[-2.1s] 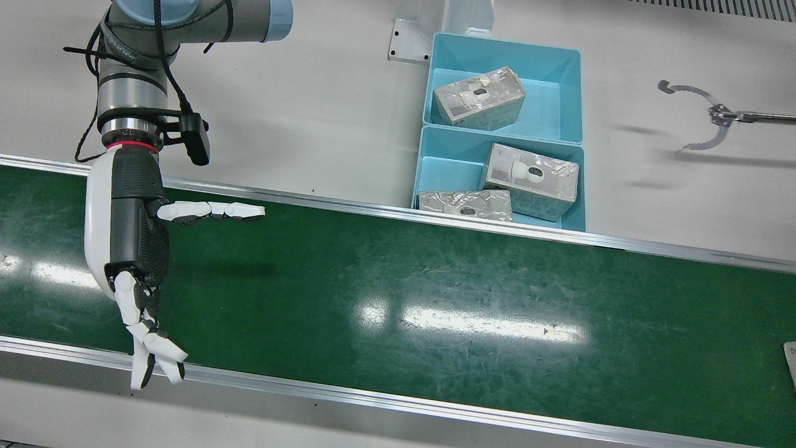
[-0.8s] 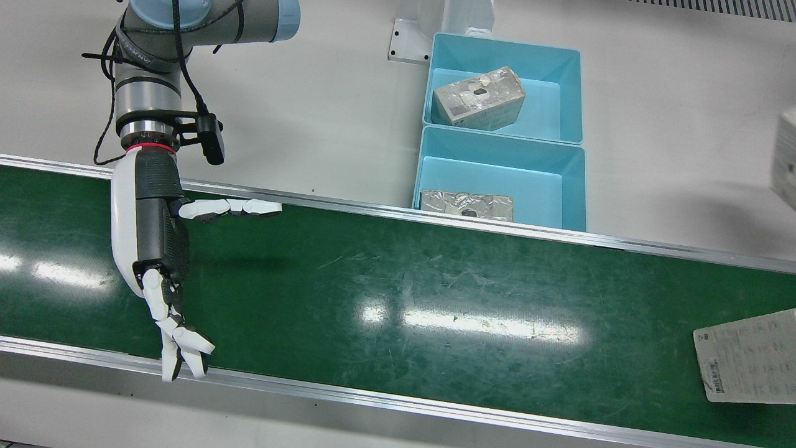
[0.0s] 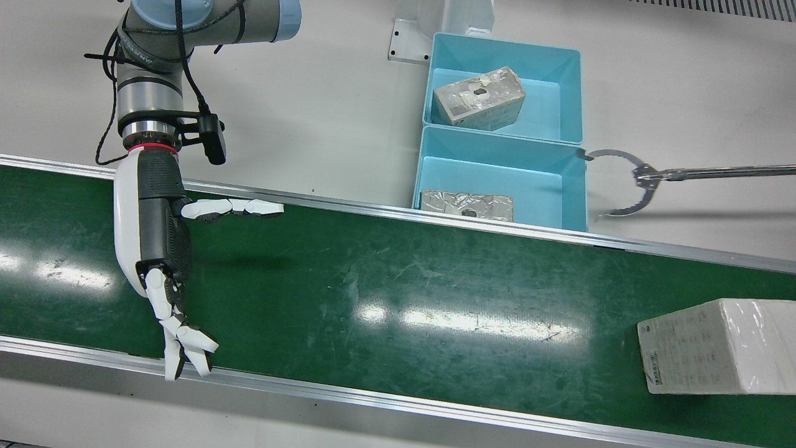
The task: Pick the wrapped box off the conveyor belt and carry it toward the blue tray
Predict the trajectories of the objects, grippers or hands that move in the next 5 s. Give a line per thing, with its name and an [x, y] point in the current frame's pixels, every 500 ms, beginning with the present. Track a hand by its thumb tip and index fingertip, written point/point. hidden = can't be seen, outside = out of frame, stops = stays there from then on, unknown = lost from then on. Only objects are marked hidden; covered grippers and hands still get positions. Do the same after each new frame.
large white wrapped box: [723, 346] [688, 341] [650, 335] [606, 329] [565, 323] [525, 317] [483, 311] [442, 305] [396, 299] [351, 294] [308, 288]
gray box in crinkled wrap: [466, 212] [475, 209] [480, 208] hidden hidden [787, 197] hidden hidden hidden hidden hidden
metal reacher tongs: [678, 178] [647, 190] [673, 155] [784, 52] [751, 72] [718, 92] stops
white five-fingered robot hand: [282, 208]/[216, 347] [283, 208]/[217, 347] [284, 208]/[218, 347] [284, 208]/[220, 346] [284, 208]/[220, 346] [284, 208]/[220, 346] [286, 209]/[223, 349] [289, 210]/[225, 352] [290, 214]/[229, 354] [291, 219]/[231, 356] [291, 222]/[232, 360]

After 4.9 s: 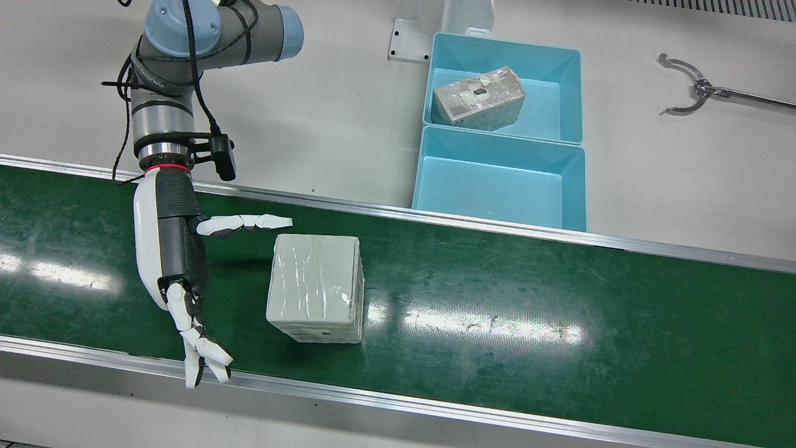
large white wrapped box: [316, 289] [277, 283] [249, 273] [262, 243] [305, 204] [393, 152] [481, 99] [506, 100] [490, 137] [473, 173] [468, 189]
white five-fingered robot hand: [291, 221]/[231, 361] [293, 224]/[235, 357] [297, 219]/[245, 345] [306, 188]/[279, 302] [342, 151]/[333, 254] [415, 107]/[419, 199] [488, 63]/[505, 144] [520, 46]/[543, 125] [525, 49]/[549, 131] [529, 51]/[555, 137] [478, 73]/[479, 168]

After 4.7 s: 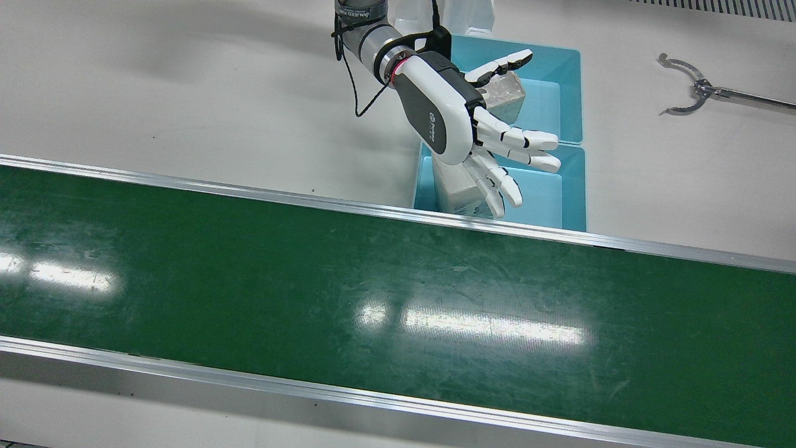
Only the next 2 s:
white five-fingered robot hand: [531, 52]/[557, 139] [442, 88]/[427, 187] [354, 123]/[296, 235] [265, 158]/[165, 283] [240, 212]/[141, 345]

